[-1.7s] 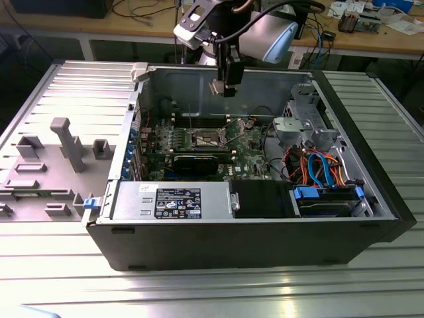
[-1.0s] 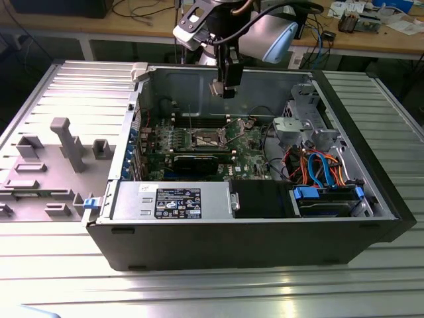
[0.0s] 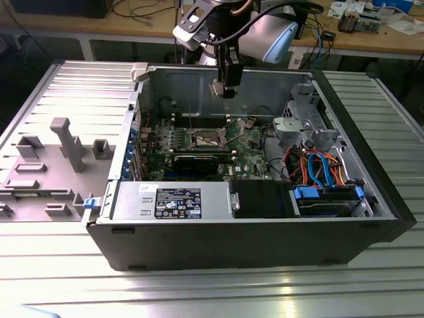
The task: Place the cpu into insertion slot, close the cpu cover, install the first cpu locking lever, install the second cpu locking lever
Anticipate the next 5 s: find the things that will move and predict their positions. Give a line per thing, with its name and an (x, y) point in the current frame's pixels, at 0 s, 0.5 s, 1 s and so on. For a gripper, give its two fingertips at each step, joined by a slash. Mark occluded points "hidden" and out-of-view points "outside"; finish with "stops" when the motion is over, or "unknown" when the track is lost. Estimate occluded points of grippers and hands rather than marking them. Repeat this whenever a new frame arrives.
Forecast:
silver CPU chip: (222, 89) (222, 89) (223, 89) (223, 90) (223, 91) (223, 91) (222, 92) (222, 93) (221, 95) (220, 98) (219, 100)
gripper: (228, 97)/(223, 84) (227, 97)/(224, 84) (227, 98)/(224, 85) (227, 98)/(225, 85) (227, 98)/(225, 85) (227, 98)/(225, 85) (226, 98)/(225, 85) (225, 100)/(224, 87) (224, 103)/(223, 90) (222, 106)/(221, 93) (222, 108)/(221, 95)

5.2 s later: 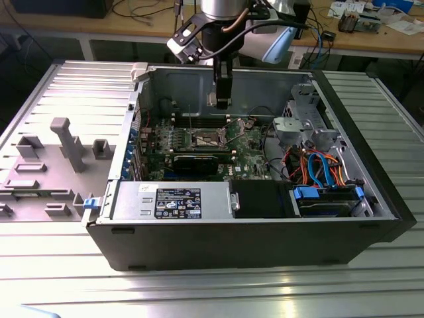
silver CPU chip: (219, 100) (218, 100) (218, 101) (218, 101) (218, 101) (217, 103) (217, 104) (217, 104) (217, 104) (215, 106) (214, 108)
gripper: (222, 108)/(221, 95) (222, 108)/(221, 95) (222, 108)/(221, 95) (221, 107)/(221, 94) (221, 109)/(220, 95) (220, 111)/(218, 98) (220, 111)/(218, 98) (220, 111)/(218, 98) (220, 112)/(218, 98) (218, 114)/(216, 100) (217, 117)/(215, 103)

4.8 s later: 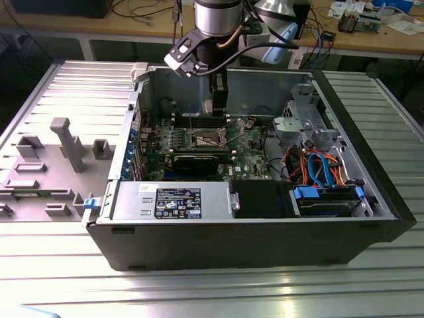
silver CPU chip: (214, 107) (214, 110) (213, 112) (213, 113) (213, 113) (213, 114) (212, 115) (212, 117) (211, 118) stops
gripper: (217, 115)/(215, 102) (217, 118)/(215, 105) (216, 121)/(215, 107) (216, 122)/(214, 109) (216, 122)/(214, 109) (216, 122)/(214, 109) (216, 123)/(214, 110) (215, 125)/(213, 112) (213, 127)/(212, 114) stops

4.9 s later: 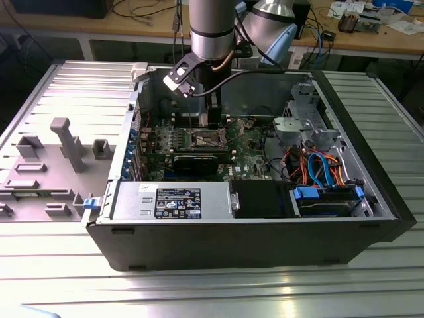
silver CPU chip: (210, 121) (210, 122) (209, 123) (209, 128) (208, 129) (208, 130) (208, 130) (208, 130) (208, 130) (208, 131) (207, 133)
gripper: (213, 128)/(211, 115) (213, 128)/(211, 115) (212, 130)/(211, 117) (211, 136)/(210, 123) (211, 137)/(210, 124) (211, 137)/(210, 124) (211, 138)/(210, 124) (211, 138)/(210, 124) (211, 138)/(210, 125) (210, 139)/(210, 126) (210, 141)/(209, 128)

